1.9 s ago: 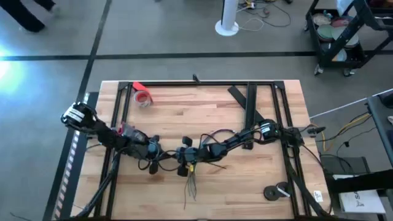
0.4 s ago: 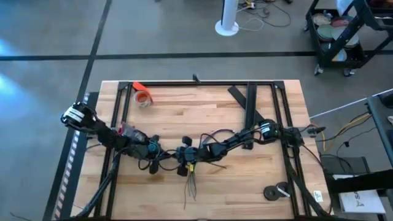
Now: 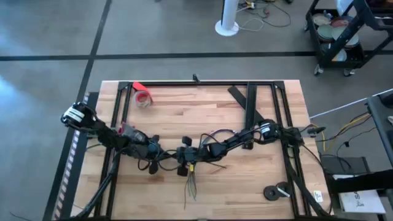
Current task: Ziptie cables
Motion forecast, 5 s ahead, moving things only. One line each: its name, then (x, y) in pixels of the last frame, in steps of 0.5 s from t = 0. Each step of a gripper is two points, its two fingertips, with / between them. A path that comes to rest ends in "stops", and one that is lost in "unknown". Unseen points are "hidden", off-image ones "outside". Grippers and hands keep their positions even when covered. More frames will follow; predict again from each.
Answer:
left gripper: (177, 154)/(177, 156) (177, 154)/(177, 156) (176, 155)/(176, 156) (178, 157)/(178, 158) (180, 157)/(179, 158) (180, 156)/(179, 158) (180, 155)/(179, 157) (178, 153)/(178, 158) (178, 150)/(178, 156) (181, 151)/(180, 157) (185, 153)/(184, 158)
right gripper: (174, 155)/(174, 157) (174, 155)/(174, 157) (174, 156)/(174, 158) (176, 157)/(176, 159) (177, 158)/(177, 159) (177, 157)/(177, 159) (177, 157)/(177, 159) (177, 158)/(177, 160) (177, 161)/(177, 163) (179, 160)/(180, 162) (182, 159)/(183, 161)

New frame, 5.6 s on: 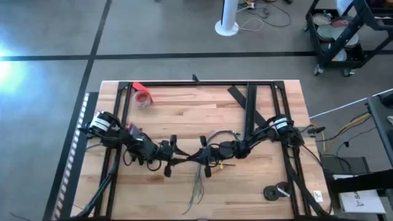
black zip tie: (208, 162) (207, 162) (207, 162) (207, 163) (206, 167) (206, 167) (206, 167) (207, 167) stops

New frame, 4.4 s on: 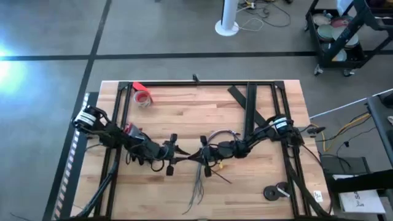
black zip tie: (208, 168) (208, 170) (207, 171) (206, 173) (206, 174) (209, 173) (212, 173) stops
left gripper: (191, 155)/(189, 158) (193, 155)/(191, 158) (193, 155)/(192, 157) (192, 155)/(191, 157) (190, 157)/(188, 161) (190, 158)/(189, 163) (194, 157)/(192, 162) (197, 161)/(194, 165) stops
right gripper: (187, 157)/(187, 159) (187, 157)/(187, 158) (188, 156)/(188, 158) (189, 156)/(188, 159) (189, 159)/(189, 161) (191, 162)/(191, 164) (193, 164)/(194, 166) stops

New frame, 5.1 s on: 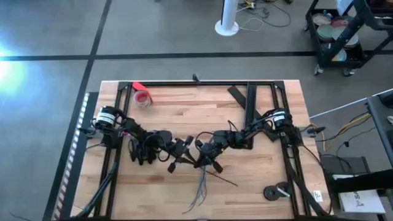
black zip tie: (213, 174) (213, 174) (213, 175) (212, 176) (210, 178) (208, 181) (208, 182) stops

